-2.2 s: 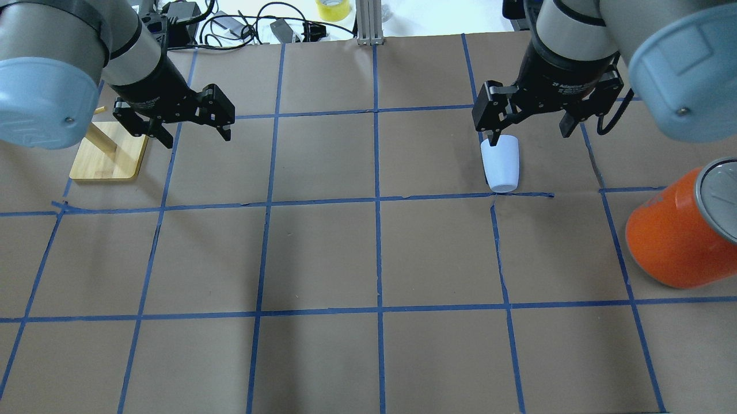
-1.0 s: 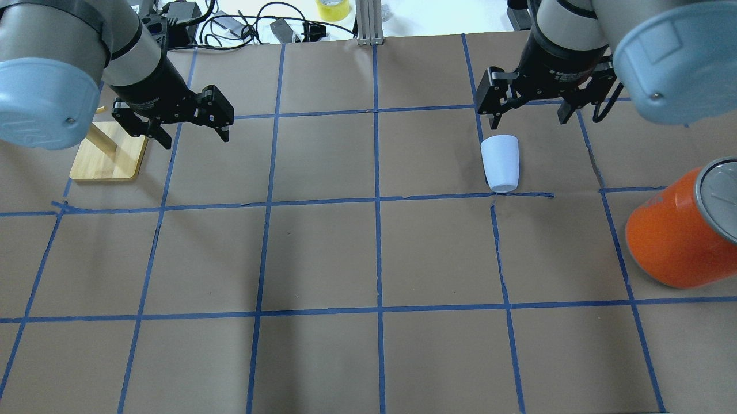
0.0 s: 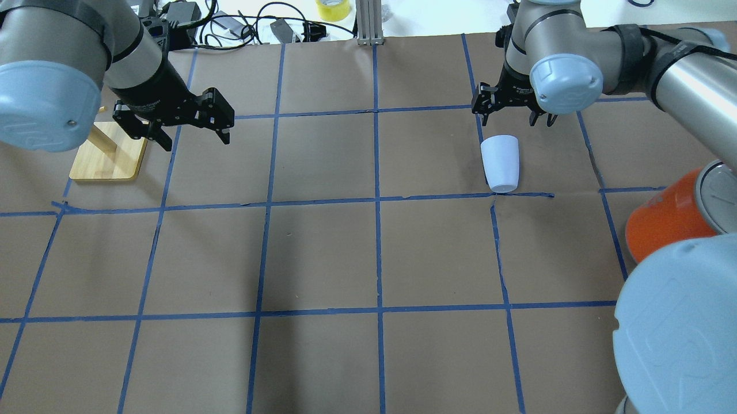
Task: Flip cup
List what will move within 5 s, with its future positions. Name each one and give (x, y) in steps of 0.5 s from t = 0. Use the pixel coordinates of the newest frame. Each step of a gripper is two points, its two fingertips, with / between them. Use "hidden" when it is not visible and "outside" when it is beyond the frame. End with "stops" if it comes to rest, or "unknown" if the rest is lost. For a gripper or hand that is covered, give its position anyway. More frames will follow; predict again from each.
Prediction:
pale blue cup: (501, 163) (501, 163) (501, 163) (501, 163) (499, 163) (488, 151) (450, 155) (404, 162) (385, 170) (371, 176) (359, 181)
robot's left gripper: (173, 147)/(226, 140) (173, 146)/(226, 139) (173, 147)/(226, 140) (172, 145)/(225, 138) (167, 139)/(220, 131) (163, 135)/(217, 127) (154, 131)/(208, 124) stops
robot's right gripper: (487, 121)/(530, 121) (485, 139)/(526, 140) (483, 149)/(523, 148) (482, 150)/(521, 148) (481, 154)/(515, 152) (472, 137)/(506, 133) (412, 151)/(445, 139) (377, 157)/(406, 139) (359, 175)/(373, 145) (354, 190)/(357, 158) (341, 195)/(343, 163)

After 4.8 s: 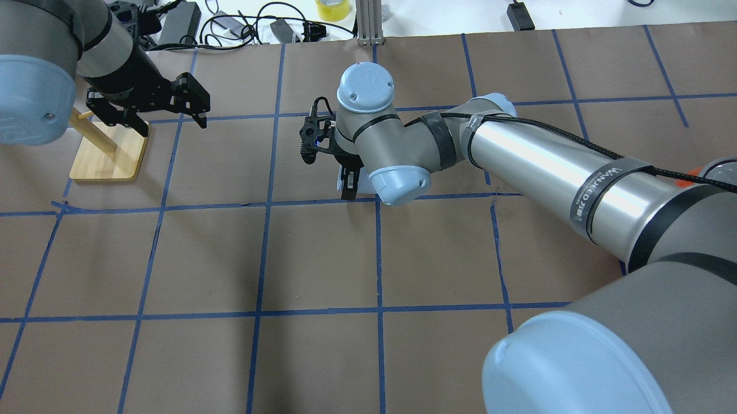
pale blue cup: (363, 179) (354, 183) (351, 184) (351, 184) (351, 184) (351, 184) (351, 184) (351, 184) (352, 183) (353, 183) (332, 170)
robot's left gripper: (149, 132)/(203, 124) (150, 133)/(203, 125) (151, 134)/(204, 126) (152, 134)/(204, 126) (164, 142)/(214, 132) (214, 146)/(258, 132) (282, 157)/(317, 141) (317, 178)/(349, 163) (332, 182)/(359, 167) (349, 178)/(358, 173) (334, 155)/(340, 151)
robot's right gripper: (347, 192)/(350, 160) (339, 198)/(340, 166) (338, 201)/(340, 167) (346, 187)/(351, 149) (399, 156)/(425, 122) (474, 141)/(514, 117) (494, 118)/(547, 100) (501, 112)/(560, 101) stops

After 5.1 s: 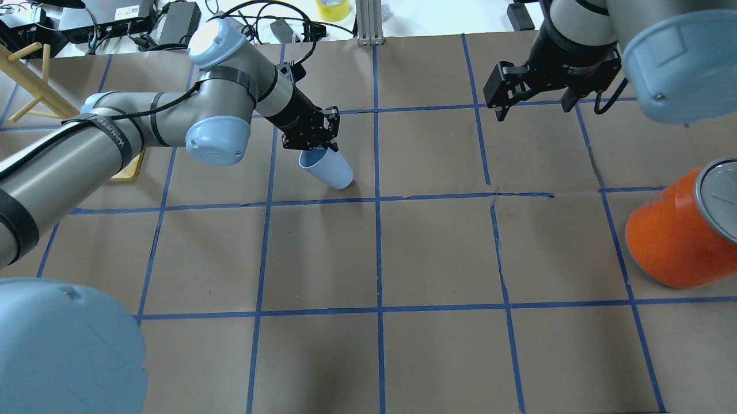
pale blue cup: (327, 167) (297, 152) (260, 119) (230, 125) (220, 135) stops
robot's left gripper: (332, 151)/(337, 148) (311, 137)/(313, 137) (272, 105)/(274, 105) (242, 115)/(244, 115) (231, 126)/(233, 126) (225, 129)/(233, 129) (199, 122)/(239, 125) (175, 117)/(225, 117) (158, 111)/(212, 109) (163, 107)/(217, 104) (167, 125)/(222, 120)

